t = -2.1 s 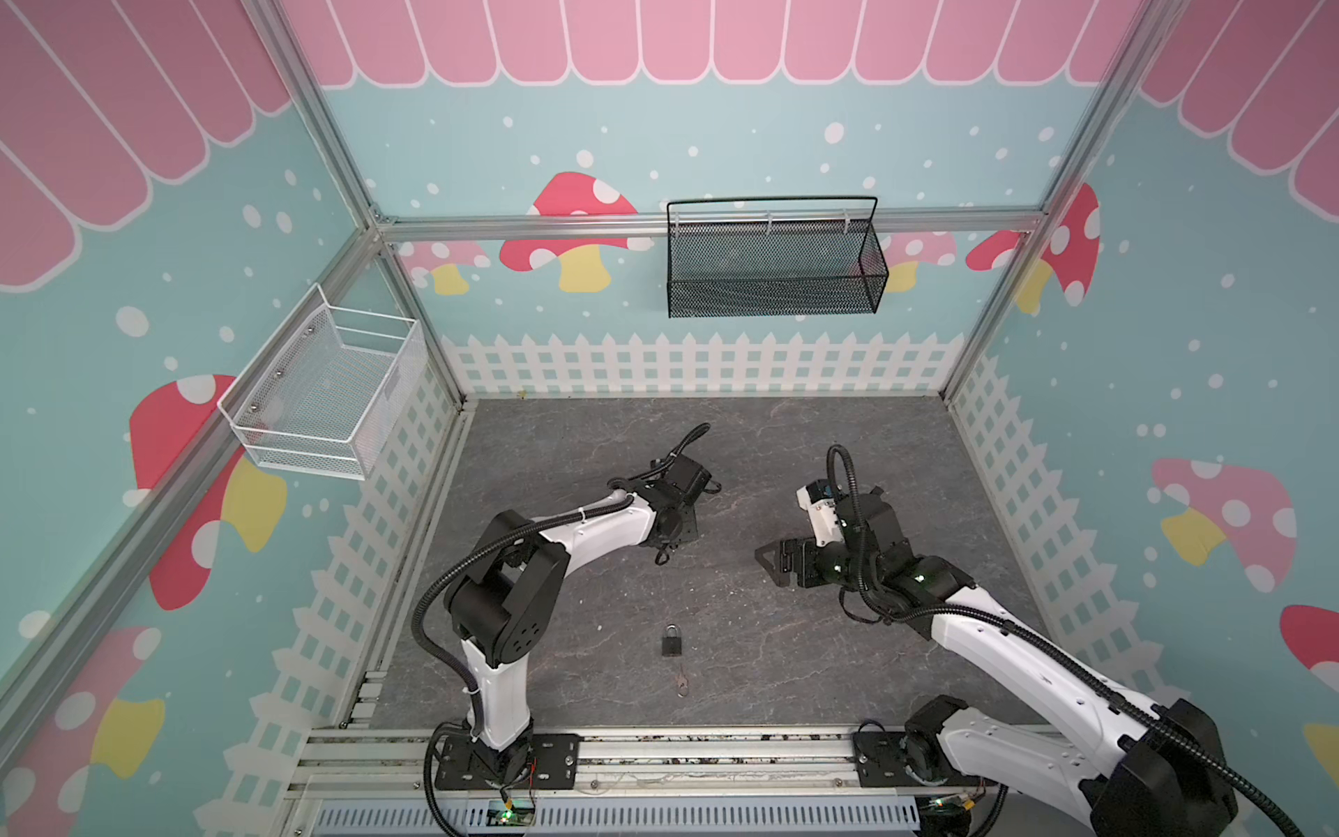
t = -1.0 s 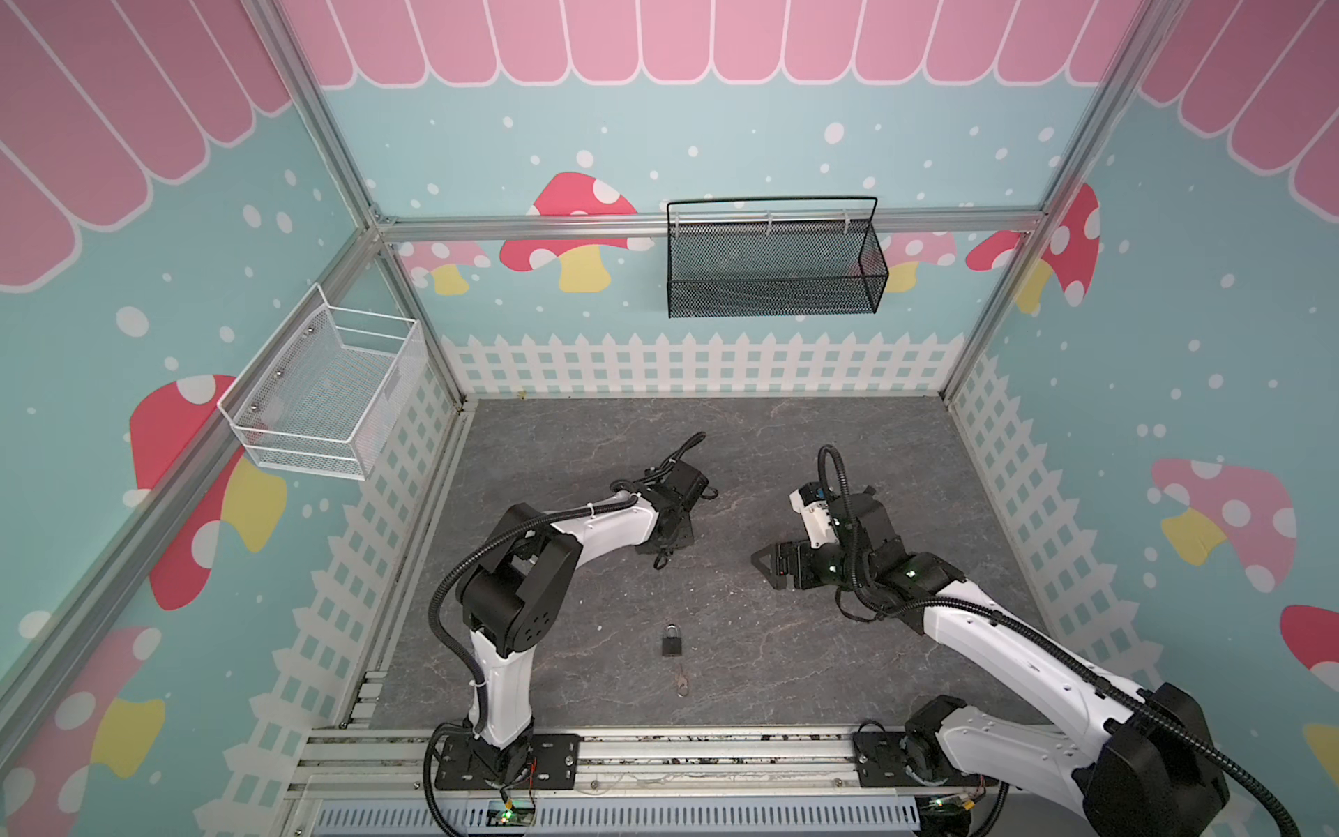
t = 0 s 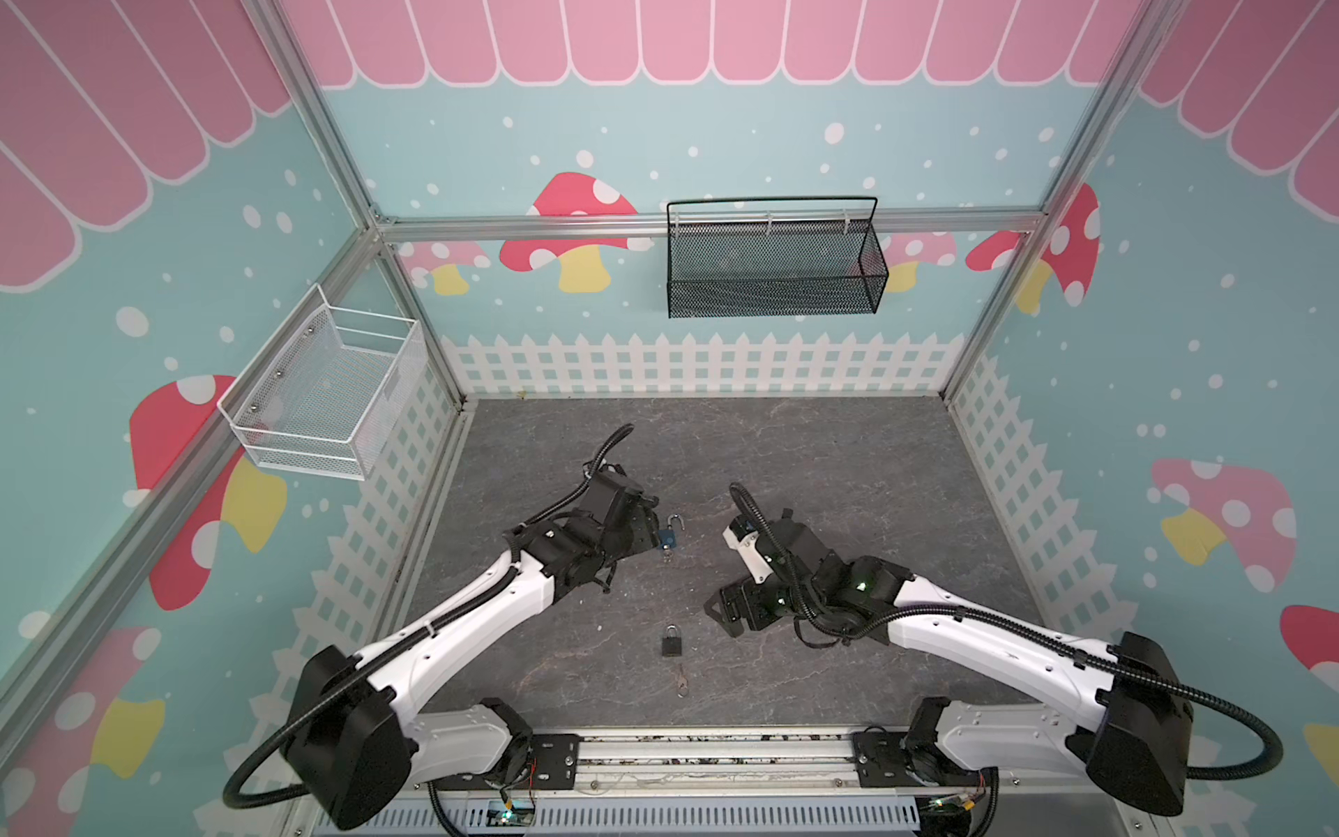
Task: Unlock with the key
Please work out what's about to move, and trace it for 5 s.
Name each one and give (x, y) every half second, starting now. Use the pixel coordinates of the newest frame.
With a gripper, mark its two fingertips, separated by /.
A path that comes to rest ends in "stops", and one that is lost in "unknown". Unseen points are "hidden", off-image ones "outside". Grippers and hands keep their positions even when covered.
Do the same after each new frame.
robot's left gripper: (619, 531)/(656, 520) (589, 561)/(624, 547) (579, 574)/(612, 557) (574, 576)/(607, 557) (576, 577)/(609, 559) (575, 578)/(607, 559) (570, 582)/(602, 563) stops
robot's right gripper: (707, 608)/(750, 585) (686, 678)/(730, 645) (680, 691)/(724, 657) (671, 690)/(715, 655) (709, 675)/(751, 643) (702, 673)/(729, 637) (687, 690)/(705, 654) (684, 695)/(698, 663) (689, 711)/(701, 682) (688, 699)/(702, 668) (696, 706)/(708, 674)

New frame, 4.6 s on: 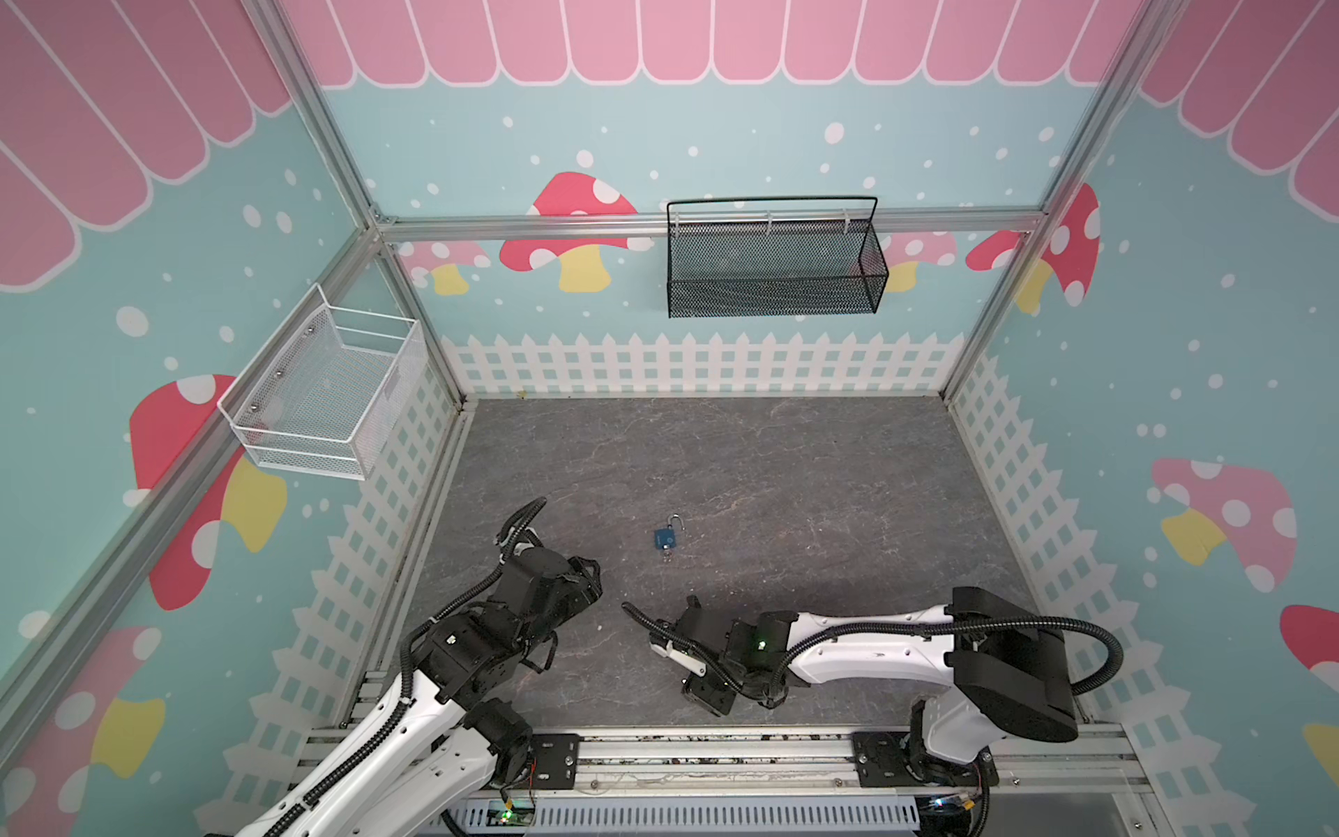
small silver key: hidden hidden hidden (693, 682) (693, 680) (693, 675) hidden hidden hidden (726, 508) (707, 511)
robot's left gripper: (564, 587)/(596, 566) (565, 587)/(597, 567) (568, 587)/(600, 567) (568, 586)/(600, 566) (568, 585)/(600, 565) (571, 583)/(602, 562) (576, 579)/(606, 559) (623, 551)/(648, 532) (680, 526)/(699, 507) (701, 528)/(708, 495) (713, 526)/(712, 484)
robot's right gripper: (689, 698)/(703, 667) (699, 708)/(710, 677) (701, 704)/(711, 680) (704, 695)/(711, 678) (704, 689)/(709, 678) (708, 677)/(709, 676) (717, 661)/(717, 660) (729, 602)/(730, 601) (728, 552)/(729, 552) (722, 523)/(723, 522) (703, 518)/(704, 517)

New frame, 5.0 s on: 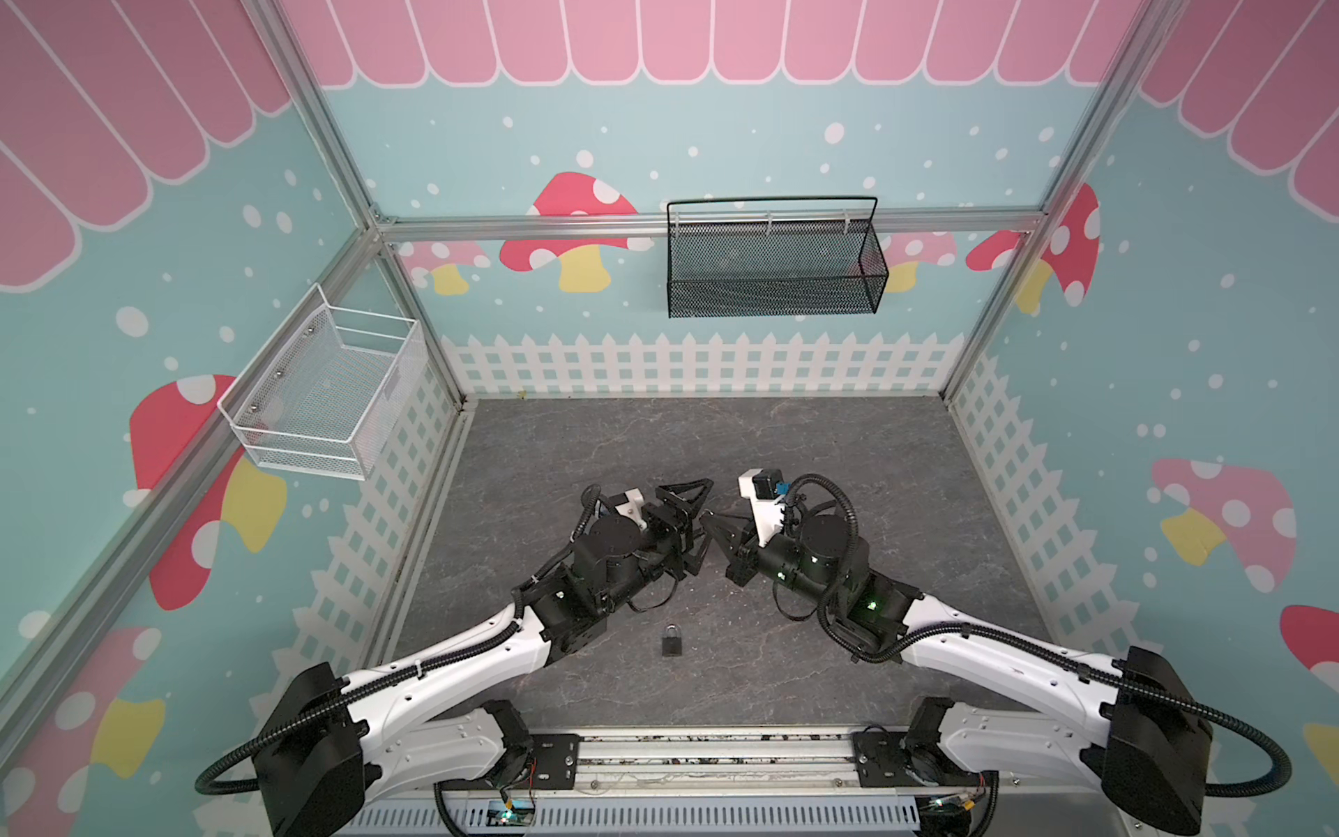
small silver key: (707, 511) (707, 512) (700, 510) (697, 508) (697, 513) (695, 513) (684, 492) (706, 497) (723, 502) stops
robot's left gripper: (713, 526)/(712, 484) (705, 516)/(702, 488) (705, 516)/(700, 485) (694, 509)/(689, 488) (693, 505)/(690, 493) (691, 499)/(690, 498) (681, 489)/(681, 489) (713, 480)/(713, 480) (729, 484)/(729, 484) stops

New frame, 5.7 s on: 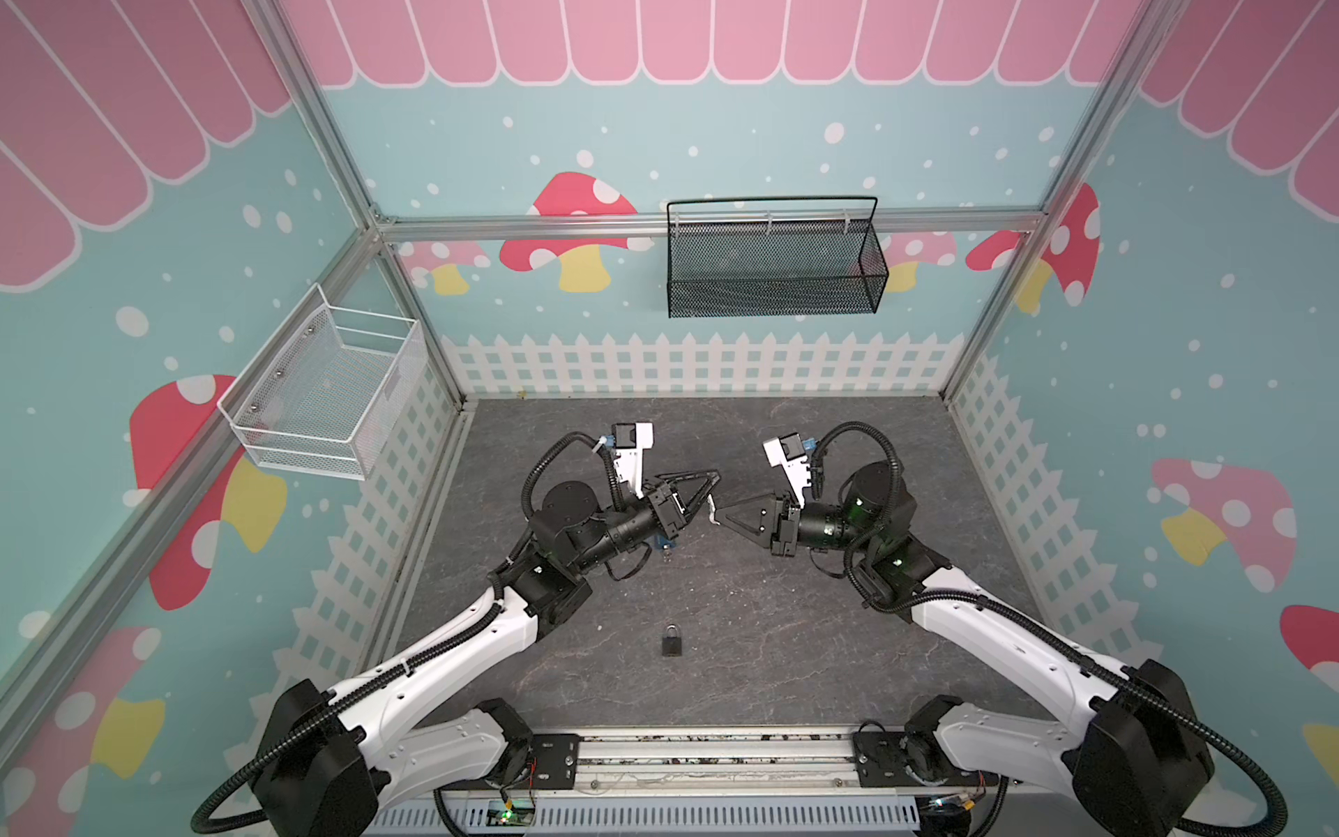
small silver key: (711, 511) (709, 513) (706, 510) (703, 495) (701, 492) stops
robot's left gripper: (716, 475)/(719, 476) (720, 483)/(720, 483) (716, 477)/(716, 477) (707, 463)/(707, 463) stops
robot's right gripper: (716, 513)/(716, 513) (712, 514)/(712, 514) (712, 513)/(713, 506) (707, 509)/(708, 500) (700, 507)/(701, 500) (698, 501)/(699, 497) stops

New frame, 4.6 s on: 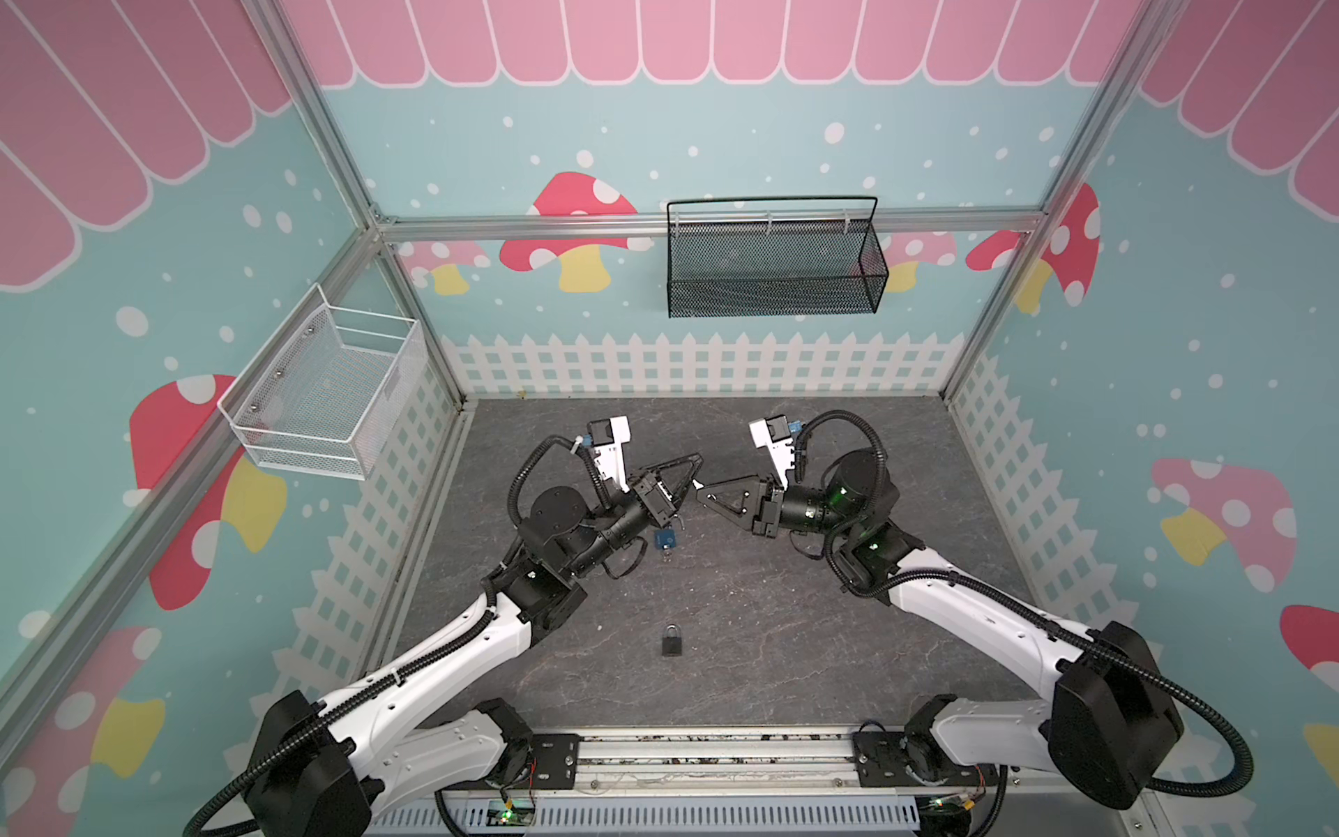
small silver key: (697, 485) (697, 485) (728, 542) (747, 586) (753, 603) (749, 607) (731, 607) (713, 607) (700, 589) (697, 574) (695, 569)
robot's left gripper: (700, 458)/(700, 458) (697, 459)/(698, 459) (650, 511)/(674, 503) (648, 631)/(682, 629) (660, 646)/(687, 646) (665, 649)/(684, 648) (671, 631)/(684, 628) (672, 568)/(682, 559) (675, 562)/(683, 552) stops
robot's right gripper: (698, 493)/(698, 491) (697, 493)/(697, 492) (730, 550)/(731, 550) (753, 607)/(754, 607) (752, 609)/(753, 609) (752, 611)/(753, 611) (755, 612)/(756, 612) (725, 623)/(726, 623) (701, 590)/(703, 589) (693, 576)/(694, 576) (693, 576)/(694, 576)

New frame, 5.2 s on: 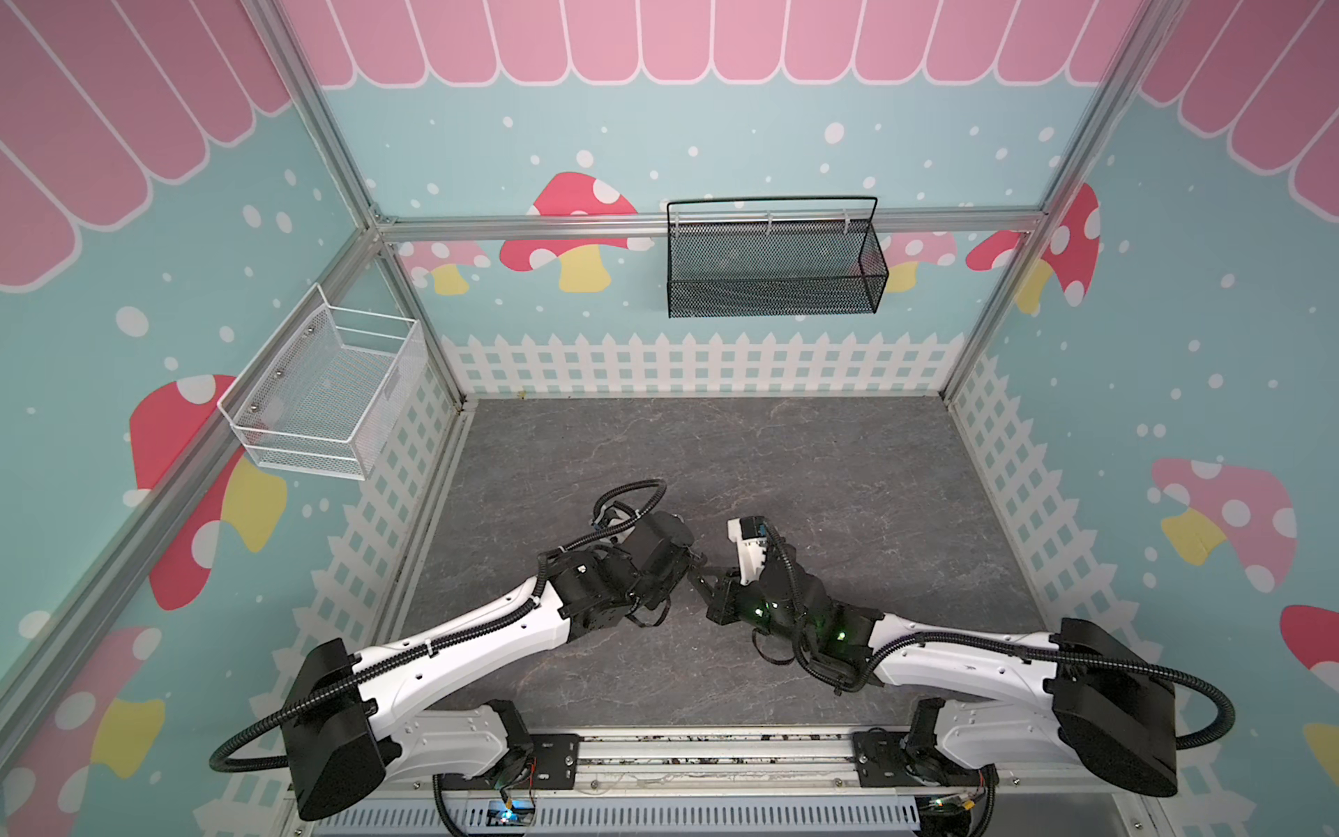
robot's left gripper: (679, 558)/(686, 547) (678, 556)/(685, 545) (673, 551)/(680, 540) (673, 550)/(680, 539) (672, 551)/(679, 540) (672, 548)/(679, 538) (675, 542)/(682, 532) (674, 542)/(682, 532) (668, 545)/(676, 534) (659, 560)/(667, 549) (655, 580)/(662, 570)
robot's right gripper: (690, 574)/(692, 574) (690, 572)/(692, 572) (690, 571)/(691, 570) (690, 570)/(691, 570) (687, 568)/(688, 567) (686, 563)/(687, 563) (688, 555)/(689, 554) (686, 555)/(688, 555) (681, 556)/(682, 555) (673, 569)/(674, 569) (668, 589)/(669, 589)

